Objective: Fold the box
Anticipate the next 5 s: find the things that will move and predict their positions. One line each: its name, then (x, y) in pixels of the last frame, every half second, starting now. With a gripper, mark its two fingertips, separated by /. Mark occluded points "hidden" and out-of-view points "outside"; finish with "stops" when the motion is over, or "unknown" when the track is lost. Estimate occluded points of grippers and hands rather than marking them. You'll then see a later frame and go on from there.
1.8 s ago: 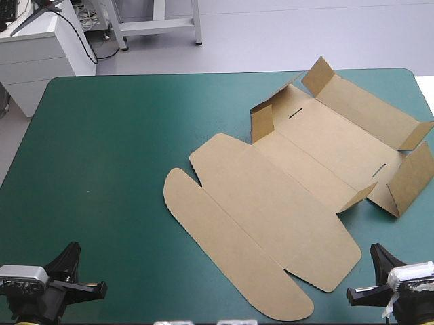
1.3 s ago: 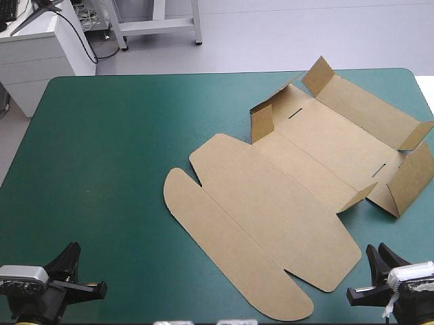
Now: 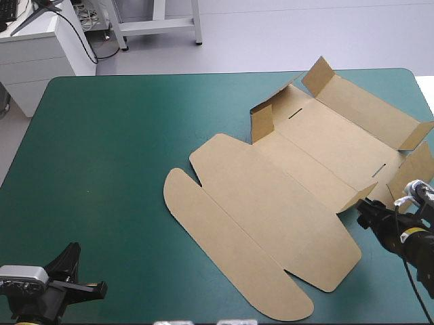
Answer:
brown cardboard box: (298, 187) (298, 187) (299, 188) (292, 189) (280, 190) (248, 195) (222, 200) (211, 206) (211, 220) stops
right gripper: (361, 218)/(378, 230) (350, 193)/(371, 211) (355, 192)/(368, 203) (351, 194)/(357, 197) (334, 188)/(340, 189) (300, 167)/(305, 166) (260, 159)/(265, 156) (236, 157)/(239, 152) (224, 153)/(224, 148) (221, 152)/(221, 146) (222, 150)/(225, 142)

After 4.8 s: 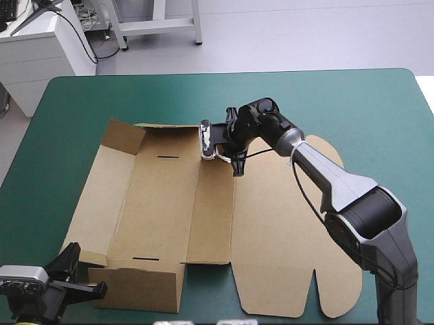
left gripper: (72, 243)/(77, 243) (72, 243)/(77, 243) (72, 243)/(78, 243) (54, 243)/(94, 243) (57, 212)/(94, 218) (60, 182)/(94, 192) (63, 198)/(96, 200) (66, 214)/(98, 208) (79, 220)/(110, 212) (94, 217)/(116, 213) (103, 215)/(109, 215)
right gripper: (219, 151)/(219, 146) (226, 148)/(234, 137) (269, 141)/(283, 136) (304, 180)/(319, 180) (327, 211)/(341, 210) (350, 242)/(363, 240) (351, 245)/(364, 243) (352, 248)/(365, 247) stops

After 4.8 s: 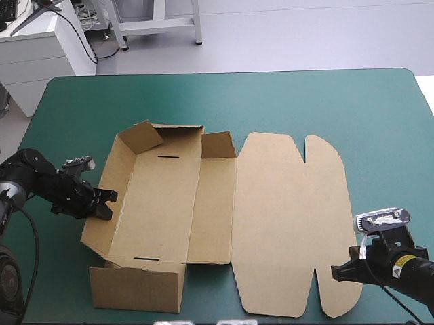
brown cardboard box: (220, 219) (218, 220) (217, 214) (230, 211) (233, 220) (236, 230) (234, 233) stops
left gripper: (103, 217)/(110, 217) (102, 212)/(107, 213) (112, 165)/(116, 168) (167, 138)/(169, 142) (181, 148)/(181, 154) (194, 159)/(193, 165) (195, 167)/(194, 173) (195, 173)/(194, 179) stops
right gripper: (352, 249)/(366, 248) (352, 249)/(366, 248) (353, 254)/(366, 253) (353, 255)/(367, 254) (353, 255)/(367, 254) (353, 255)/(367, 254) (346, 253)/(366, 251) (338, 246)/(364, 245) (331, 207)/(360, 206) (329, 158)/(356, 159) (330, 167)/(350, 169)

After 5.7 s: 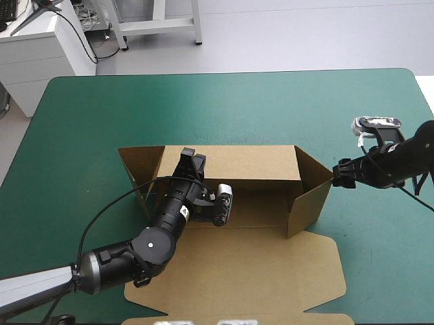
right gripper: (332, 181)/(340, 183) (319, 195)/(324, 199) (299, 205)/(301, 211) (287, 193)/(289, 199) (295, 160)/(297, 167) (342, 123)/(348, 126) (334, 144)/(340, 148) (327, 165)/(332, 169) (319, 186)/(324, 190) (304, 203)/(306, 209) (300, 198)/(302, 205)

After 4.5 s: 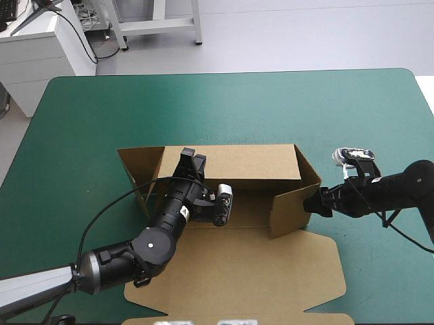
brown cardboard box: (232, 235) (232, 234) (232, 234) (231, 234) (232, 234) (233, 233) (237, 230) (244, 217) (247, 208) (248, 209) (250, 211)
left gripper: (196, 173)/(195, 179) (196, 173)/(195, 179) (196, 173)/(195, 179) (196, 173)/(195, 179) (197, 172)/(195, 179) (198, 170)/(196, 178) (203, 161)/(200, 182) (208, 164)/(203, 193) (194, 158)/(197, 192) (160, 145)/(167, 180) (119, 140)/(123, 166)
right gripper: (304, 203)/(306, 209) (300, 198)/(302, 205) (294, 199)/(297, 206) (276, 204)/(286, 207) (276, 199)/(293, 198) (285, 185)/(297, 183) (289, 172)/(297, 170) (294, 150)/(300, 149) (297, 138)/(304, 136) (297, 136)/(304, 135) (297, 134)/(304, 132)

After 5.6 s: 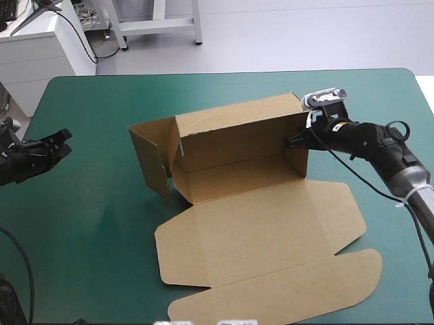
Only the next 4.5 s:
brown cardboard box: (253, 213) (250, 220) (248, 226) stops
right gripper: (298, 131)/(304, 129) (299, 142)/(306, 142) (298, 151)/(306, 152) (291, 148)/(303, 148) (283, 146)/(299, 145) (279, 135)/(311, 132) (285, 132)/(316, 129) (282, 157)/(315, 153) (280, 168)/(309, 165) (292, 169)/(299, 167)

